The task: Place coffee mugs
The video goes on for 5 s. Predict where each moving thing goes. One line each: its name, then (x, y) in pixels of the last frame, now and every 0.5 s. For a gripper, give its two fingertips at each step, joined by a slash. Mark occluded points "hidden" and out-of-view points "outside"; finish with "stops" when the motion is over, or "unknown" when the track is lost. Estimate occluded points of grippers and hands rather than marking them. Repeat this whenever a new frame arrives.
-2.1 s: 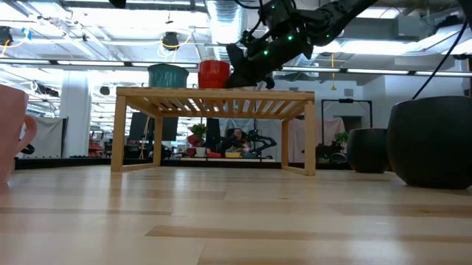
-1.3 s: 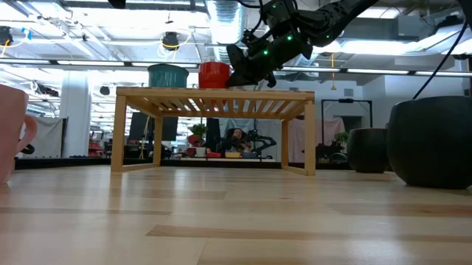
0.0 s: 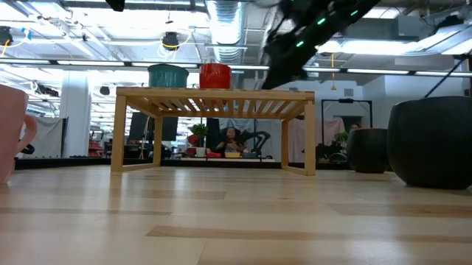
black mug: (369, 150) (369, 150) (369, 150) (369, 150) (347, 103) (325, 57) (302, 65) (279, 74) (266, 77) (261, 77) (261, 77)
robot's right gripper: (263, 88)/(263, 88) (324, 79)/(327, 81) (344, 125)/(357, 124) (355, 147)/(368, 145) (365, 127)/(365, 127) (310, 47)/(311, 48) (263, 61)/(264, 62) (258, 75)/(259, 75) (248, 70)/(253, 73) (246, 64)/(251, 67) (264, 27)/(268, 32)

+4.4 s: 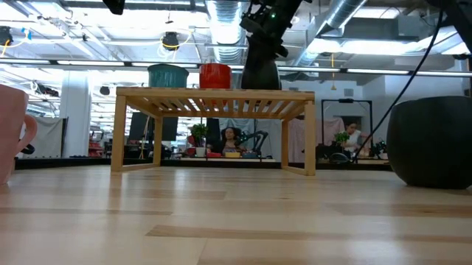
pink mug: (4, 133) (4, 133) (4, 133) (4, 133) (4, 133) (4, 133) (4, 133) (8, 130) (36, 90) (105, 26) (171, 4)
robot's left gripper: outside outside outside outside (126, 17)/(109, 0) (53, 71)/(21, 58) (42, 99)/(2, 93) (34, 126)/(2, 123) (71, 82)/(70, 82) (121, 8)/(120, 8) outside
robot's right gripper: (247, 68)/(252, 71) (257, 36)/(261, 40) (303, 24)/(305, 30) outside/(321, 10) outside/(320, 11) outside/(318, 8) outside/(318, 8) outside/(318, 8) (321, 1)/(320, 12) stops

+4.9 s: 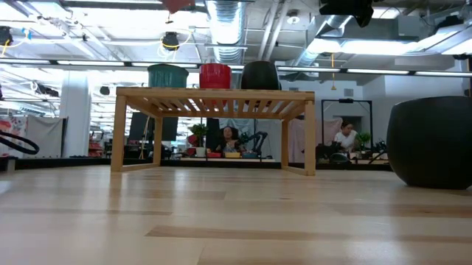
pink mug: (175, 1) (161, 18) (165, 41) (151, 58) (144, 65) (151, 66) stops
robot's left gripper: outside (149, 15)/(149, 15) (158, 40)/(158, 40) (144, 57)/(144, 57) (142, 60)/(142, 60) (150, 61)/(152, 59) (152, 58)/(157, 55) (168, 12)/(172, 6) outside outside outside
robot's right gripper: (321, 1)/(320, 12) (321, 1)/(320, 12) (319, 5)/(318, 16) (319, 6)/(318, 16) (319, 6)/(318, 16) (318, 5)/(317, 15) (317, 1)/(316, 12) (316, 2)/(315, 13) (313, 9)/(313, 19) stops

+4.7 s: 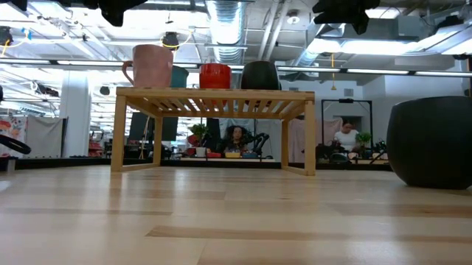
black mug: (435, 142) (435, 142) (435, 142) (435, 142) (435, 142) (435, 142) (435, 142) (435, 142) (435, 134) (370, 69) (244, 21)
robot's left gripper: outside outside (146, 6)/outside (146, 29)/(142, 21) (144, 23)/(138, 13) (144, 23)/(138, 14) (144, 24)/(138, 14) (144, 24)/(138, 14) (143, 25)/(137, 15) (143, 25)/(137, 14) (144, 22)/(139, 11)
robot's right gripper: (314, 11)/(314, 21) (313, 10)/(314, 20) (331, 33)/(332, 43) (393, 69)/(394, 79) (415, 89)/(411, 98) (415, 113)/(406, 117) (420, 108)/(411, 113) (413, 109)/(402, 112) (413, 133)/(403, 133) (366, 62)/(365, 64) (240, 26)/(241, 27)

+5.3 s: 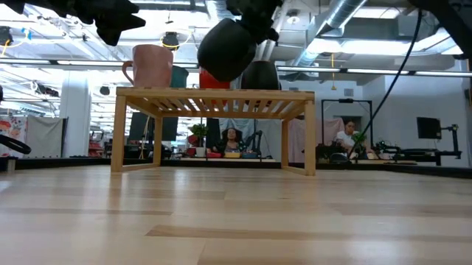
black mug: (227, 50) (219, 61) (216, 63) (215, 63) (209, 62) (194, 61) stops
robot's left gripper: (144, 22)/(139, 11) (145, 21)/(139, 10) (145, 19)/(139, 8) (145, 18)/(139, 7) (145, 18)/(139, 7) (145, 19)/(139, 8) (145, 19)/(139, 8) (145, 19)/(139, 8) (145, 19)/(139, 8) (145, 19)/(140, 7) outside
robot's right gripper: (239, 56)/(239, 57) (232, 67)/(233, 67) (227, 73)/(230, 74) (219, 61)/(225, 65) (211, 49)/(217, 54) (205, 43)/(211, 49) (206, 42)/(212, 47) (246, 43)/(249, 47) (289, 32)/(290, 38) (311, 8)/(310, 18) (310, 11)/(308, 21)

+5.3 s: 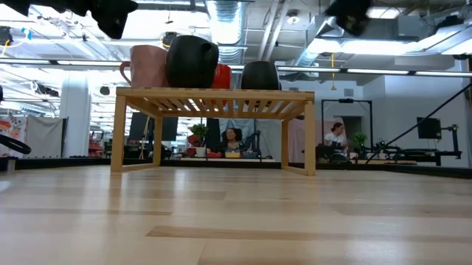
lavender-gray mug: hidden hidden hidden hidden (378, 7) (271, 31) (260, 63) (260, 63) (256, 64) stops
robot's left gripper: (136, 4)/outside (135, 7)/outside (136, 9)/outside (136, 9)/outside (137, 8)/outside (137, 8)/outside (137, 8)/outside (137, 9)/outside (139, 12)/(129, 0) stops
robot's right gripper: outside/(325, 14) outside outside outside outside (275, 34)/(276, 35) (274, 59)/(275, 60) (270, 58)/(271, 59) (265, 57)/(267, 58) (263, 56)/(265, 57) (260, 55)/(264, 57)

